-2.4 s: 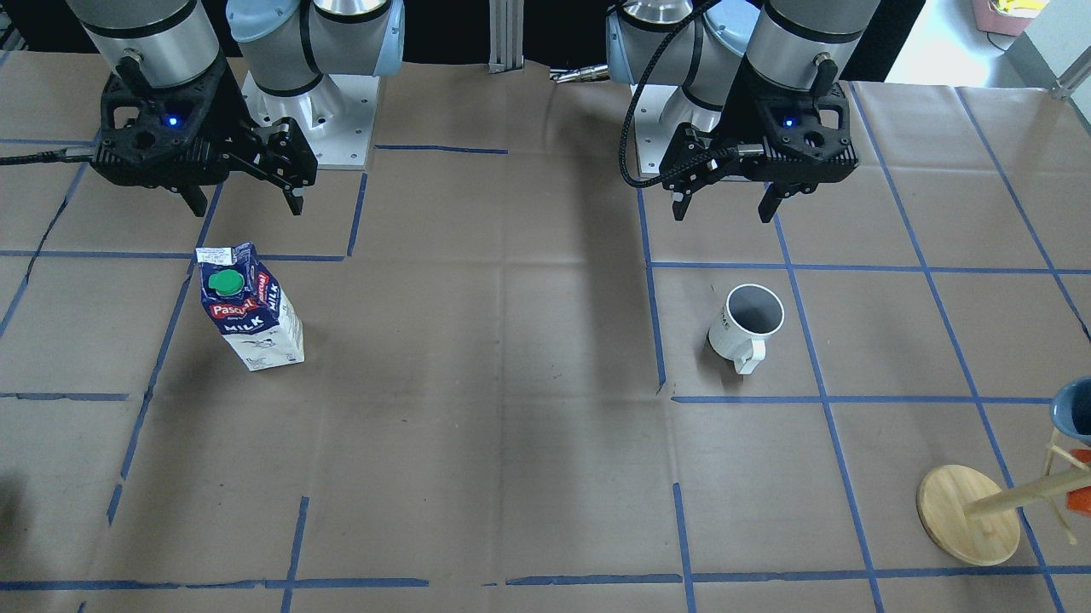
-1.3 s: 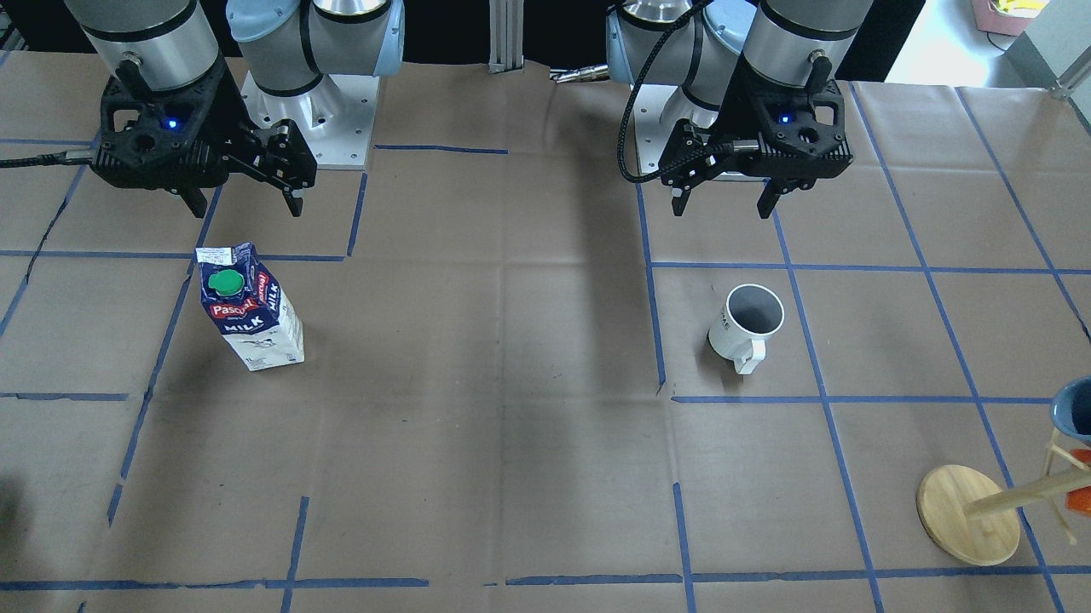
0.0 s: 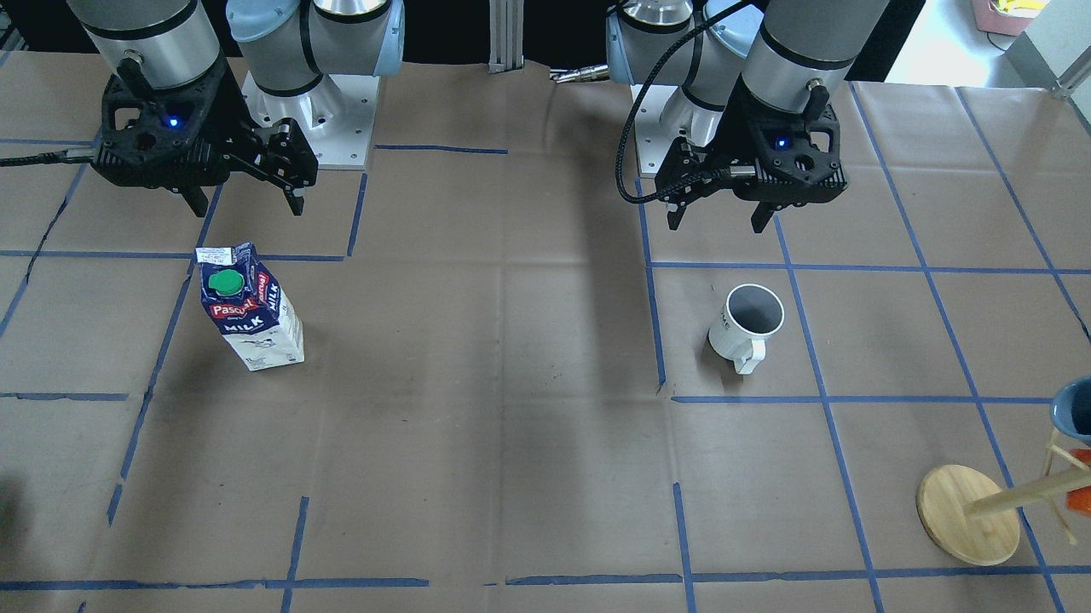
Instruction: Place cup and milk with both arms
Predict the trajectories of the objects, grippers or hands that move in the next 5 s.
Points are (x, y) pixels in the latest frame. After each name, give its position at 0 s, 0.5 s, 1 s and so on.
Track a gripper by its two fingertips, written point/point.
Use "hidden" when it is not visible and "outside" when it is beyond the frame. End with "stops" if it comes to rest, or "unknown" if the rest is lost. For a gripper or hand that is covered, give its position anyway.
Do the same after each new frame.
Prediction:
white mug: (747, 327) (747, 327) (747, 327) (747, 327) (747, 327) (747, 327) (747, 327) (742, 335) (725, 363) (701, 394) (640, 435)
robot's left gripper: (752, 227)/(675, 224) (760, 254)/(686, 248) (805, 287)/(739, 280) (808, 307)/(749, 303) (804, 311)/(745, 306) (801, 321)/(746, 317) (789, 322)/(754, 320) (784, 321)/(769, 320) (783, 325)/(780, 325) (748, 373)/(745, 373) (631, 459)/(628, 458)

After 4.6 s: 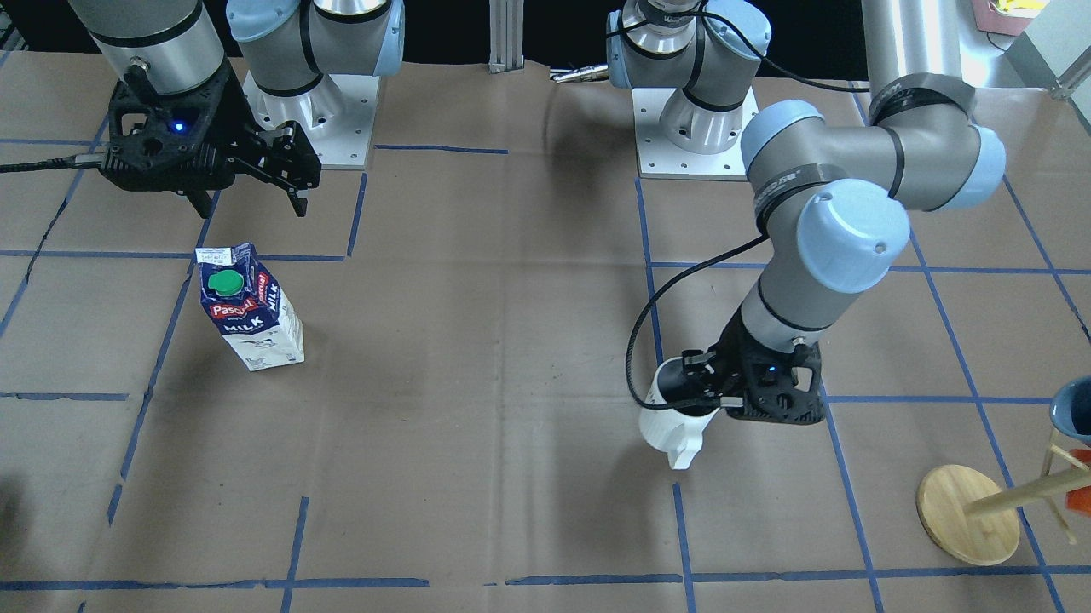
white mug: (678, 410) (630, 442) (581, 474) (542, 499) stops
robot's left gripper: (727, 390)/(723, 390) (611, 471)/(607, 470) (576, 493)/(573, 492) (574, 492)/(571, 491) (590, 489)/(556, 483) (643, 417)/(564, 404) (724, 206)/(634, 194) (747, 149)/(664, 141) (768, 167)/(687, 164) (765, 177)/(686, 174) (760, 181)/(682, 178)
robot's right gripper: (298, 212)/(211, 212) (298, 212)/(211, 212) (298, 212)/(211, 212) (298, 212)/(211, 212) (297, 213)/(209, 214) (259, 216)/(169, 222) (228, 232)/(144, 240) (251, 263)/(175, 272) (266, 279)/(194, 289) (268, 288)/(200, 297) (260, 293)/(213, 298)

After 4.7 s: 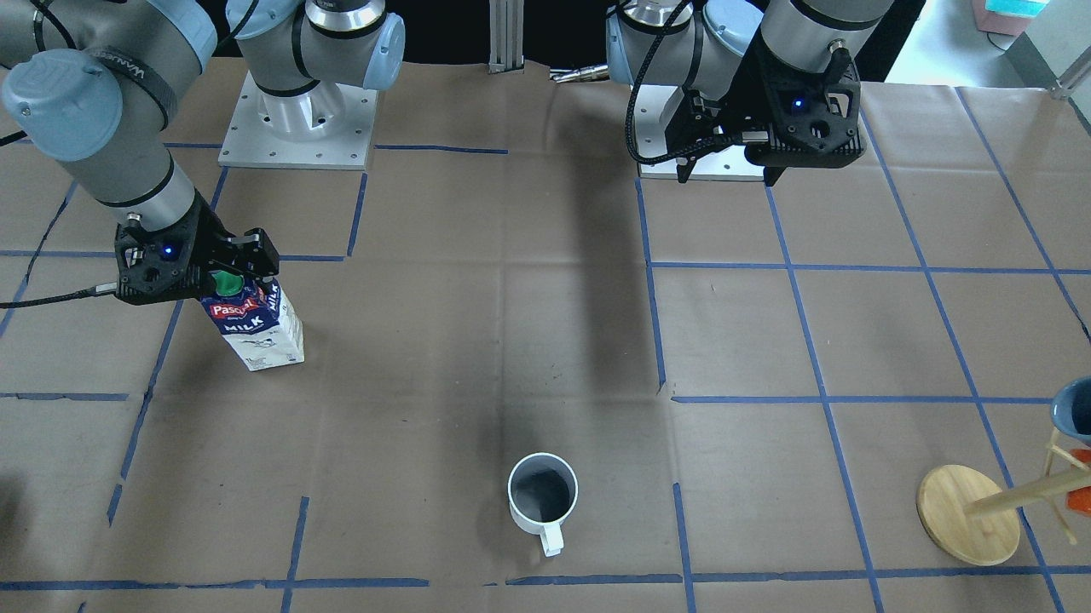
blue and white milk carton: (251, 310) (242, 314) (237, 317) (238, 320) (257, 337) (349, 414) (417, 472) (440, 479) (456, 477) stops
robot's right gripper: (266, 289)/(204, 298) (256, 294)/(215, 299) (226, 289)/(183, 292) (206, 278)/(160, 277) (280, 331)/(233, 327) (392, 433)/(343, 428) (464, 479)/(416, 477) (483, 476)/(438, 476) (493, 476)/(424, 475) (474, 453)/(388, 454) (369, 326)/(277, 330)

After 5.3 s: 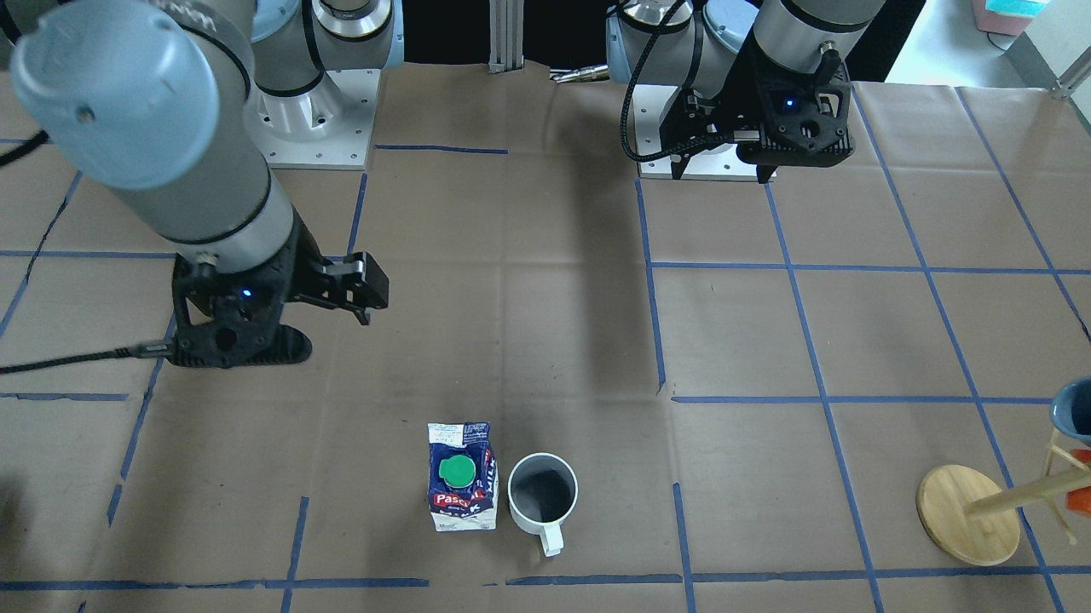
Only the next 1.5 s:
robot's right gripper: (315, 259)/(224, 258) (302, 221)/(217, 218) stops

